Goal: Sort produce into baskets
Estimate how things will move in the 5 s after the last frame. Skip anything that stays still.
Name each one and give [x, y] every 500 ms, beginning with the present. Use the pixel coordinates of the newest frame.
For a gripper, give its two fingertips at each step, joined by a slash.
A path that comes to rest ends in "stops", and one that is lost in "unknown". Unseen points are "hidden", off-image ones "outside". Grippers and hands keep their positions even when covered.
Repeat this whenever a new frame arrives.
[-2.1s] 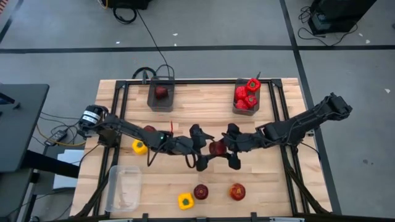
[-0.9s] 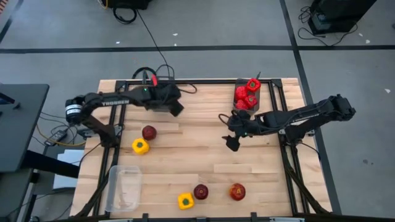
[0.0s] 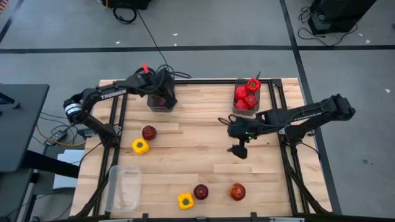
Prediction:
red-yellow apple: [237, 192] [237, 192] [237, 192] [234, 190] [224, 180] [214, 169] [207, 162] [204, 147] [188, 107] [177, 98] [165, 89]
robot's left gripper: [163, 90]/[173, 100] [190, 118]/[194, 133] [187, 147]/[189, 165] [185, 151]/[188, 169] [189, 157]/[192, 174] [199, 159]/[201, 177] [203, 153]/[206, 171] [203, 144]/[207, 157] [178, 101]/[187, 109] [160, 83]/[170, 87] [160, 83]/[173, 88]
robot's right gripper: [228, 152]/[230, 137] [245, 184]/[237, 167] [246, 199]/[238, 181] [241, 200]/[233, 183] [239, 201]/[233, 186] [218, 181]/[217, 165] [209, 170]/[208, 155] [207, 162]/[207, 145] [212, 133]/[217, 120] [215, 120]/[220, 108] [218, 118]/[222, 107]

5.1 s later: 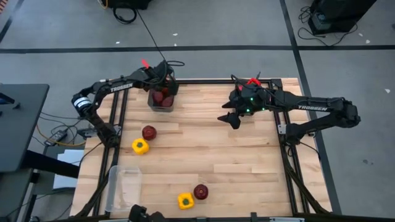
maroon apple: [201, 192] [201, 192] [201, 192] [201, 192] [201, 192] [201, 192] [201, 192] [201, 192] [200, 190] [199, 187] [196, 177]
robot's left gripper: [161, 83]/[173, 88] [173, 79]/[182, 87] [176, 103]/[183, 114] [176, 131]/[182, 144] [180, 156]/[184, 170] [183, 159]/[188, 173] [182, 166]/[184, 181] [183, 171]/[183, 186] [183, 170]/[183, 185] [179, 165]/[182, 178] [178, 160]/[181, 173]
robot's right gripper: [218, 119]/[222, 107] [216, 124]/[219, 114] [207, 147]/[210, 137] [204, 179]/[206, 165] [206, 189]/[209, 174] [205, 186]/[208, 172] [209, 193]/[209, 177] [206, 194]/[204, 176] [204, 203]/[197, 185] [199, 193]/[195, 182] [195, 183]/[193, 171]

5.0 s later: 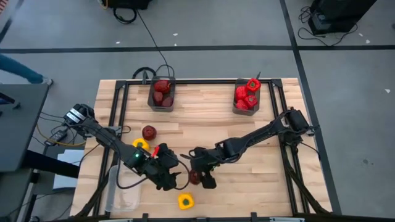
maroon apple: [196, 177] [191, 158] [190, 141] [185, 125] [175, 105] [165, 91] stops
robot's left gripper: [178, 160]/[181, 173] [175, 152]/[180, 164] [185, 136]/[191, 150] [193, 130]/[197, 142] [171, 98]/[179, 107] [157, 85]/[168, 92] [157, 87]/[168, 94] [157, 108]/[165, 116] [146, 121]/[155, 128] [145, 128]/[154, 135] [150, 129]/[156, 134]
robot's right gripper: [195, 183]/[193, 171] [191, 164]/[190, 154] [191, 143]/[190, 132] [192, 141]/[190, 131] [198, 105]/[205, 94] [202, 102]/[208, 92] [203, 100]/[208, 90] [202, 106]/[208, 96] [199, 108]/[206, 99] stops

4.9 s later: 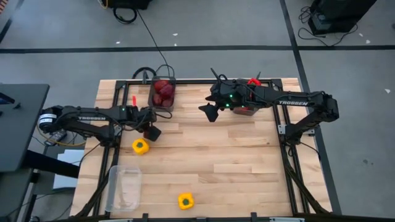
dark red apple: [149, 132] [150, 121] [157, 96] stops
yellow bell pepper: [140, 146] [140, 146] [140, 146] [140, 146] [140, 146] [140, 146] [140, 146] [140, 146] [140, 146] [135, 151] [130, 158]
robot's left gripper: [149, 129]/[156, 135] [151, 118]/[157, 122] [153, 88]/[160, 92] [154, 81]/[164, 86] [155, 78]/[165, 85] [149, 118]/[156, 126] [139, 134]/[147, 147] [138, 139]/[145, 151] [137, 140]/[143, 149] [138, 137]/[144, 147] [127, 154]/[132, 166]
robot's right gripper: [199, 108]/[206, 99] [199, 108]/[206, 99] [200, 105]/[207, 96] [202, 107]/[209, 98] [203, 110]/[209, 100] [199, 121]/[203, 111] [194, 128]/[199, 119] [193, 131]/[199, 121] [193, 128]/[199, 120] [194, 128]/[200, 120] [195, 126]/[201, 118]

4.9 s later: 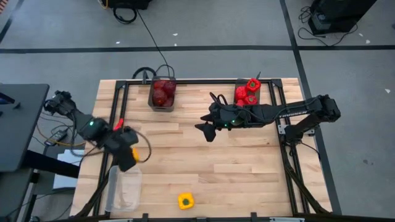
yellow bell pepper: [131, 155] [127, 171] [130, 178] [130, 184] [129, 189] stops
yellow bell pepper: [186, 200] [186, 200] [186, 200] [186, 200] [186, 200] [186, 200] [186, 200] [186, 200] [186, 200] [184, 195] [169, 181]
robot's left gripper: [130, 149]/[135, 160] [124, 170]/[128, 183] [124, 168]/[128, 184] [127, 167]/[128, 183] [154, 165]/[150, 182] [174, 165]/[169, 182] [181, 183]/[175, 201] [186, 189]/[184, 207] [186, 187]/[186, 205] [187, 190]/[187, 203] [175, 171]/[177, 184]
robot's right gripper: [195, 126]/[201, 118] [196, 125]/[201, 118] [195, 128]/[201, 121] [194, 128]/[199, 120] [199, 151]/[203, 141] [215, 168]/[220, 158] [222, 171]/[229, 163] [229, 167]/[236, 158] [238, 162]/[244, 151] stops

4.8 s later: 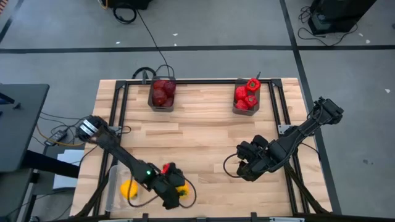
yellow bell pepper: [180, 190] [152, 166] [142, 170] [133, 173] [127, 175] [125, 177] [124, 178] stops
robot's left gripper: [183, 183]/[184, 196] [156, 159]/[160, 171] [131, 168]/[135, 181] [126, 169]/[130, 182] [122, 167]/[129, 181] [133, 154]/[137, 163] [145, 121]/[147, 125] [156, 114]/[156, 114] [147, 120]/[147, 120] [140, 120]/[140, 120] [150, 130]/[150, 130]
robot's right gripper: [240, 163]/[245, 153] [236, 160]/[243, 151] [235, 161]/[241, 151] [229, 158]/[236, 149] [221, 150]/[229, 143] [207, 142]/[214, 135] [208, 136]/[208, 135] [207, 121]/[207, 120] [233, 121]/[233, 121] [245, 116]/[245, 116] [245, 120]/[245, 120]

